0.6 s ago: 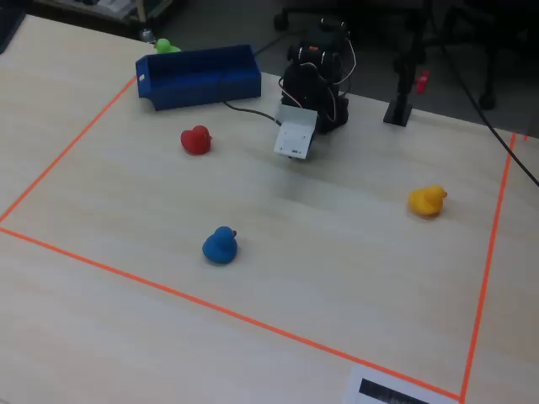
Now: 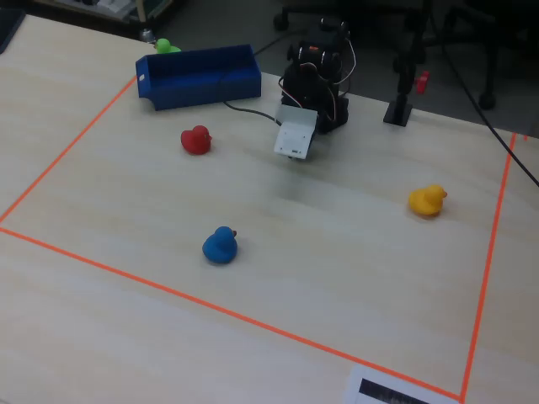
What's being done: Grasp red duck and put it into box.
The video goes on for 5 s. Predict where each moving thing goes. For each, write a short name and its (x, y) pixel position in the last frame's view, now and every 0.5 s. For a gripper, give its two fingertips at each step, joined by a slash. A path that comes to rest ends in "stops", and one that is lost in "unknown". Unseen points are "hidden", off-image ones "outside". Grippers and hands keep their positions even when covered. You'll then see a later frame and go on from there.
black gripper: (290, 157)/(293, 158) (289, 157)/(293, 158) (289, 157)/(292, 158) (283, 154)/(287, 155) (253, 138)/(259, 140) (222, 121)/(228, 126) (190, 101)/(195, 113) (189, 105)/(192, 121) (202, 120)/(204, 137) (200, 123)/(203, 141) (198, 125)/(200, 143)

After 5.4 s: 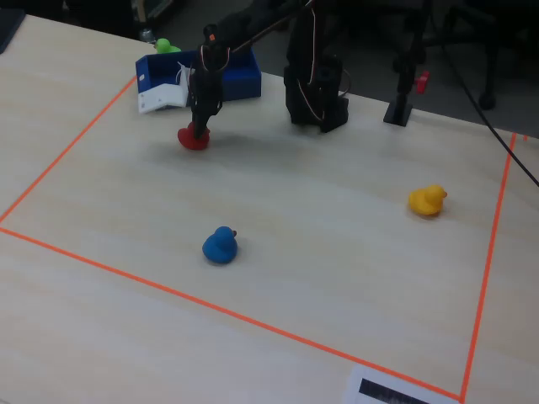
red duck: (194, 137) (165, 115) (173, 59) (178, 59) (178, 67) (177, 73) (176, 80) stops
black gripper: (195, 125)/(197, 139) (168, 106)/(169, 119) (176, 51)/(173, 61) (182, 52)/(178, 62) (186, 64)/(184, 74) (191, 76)/(191, 83) (195, 88)/(198, 93) (258, 136)/(261, 138) (289, 158)/(292, 160) stops

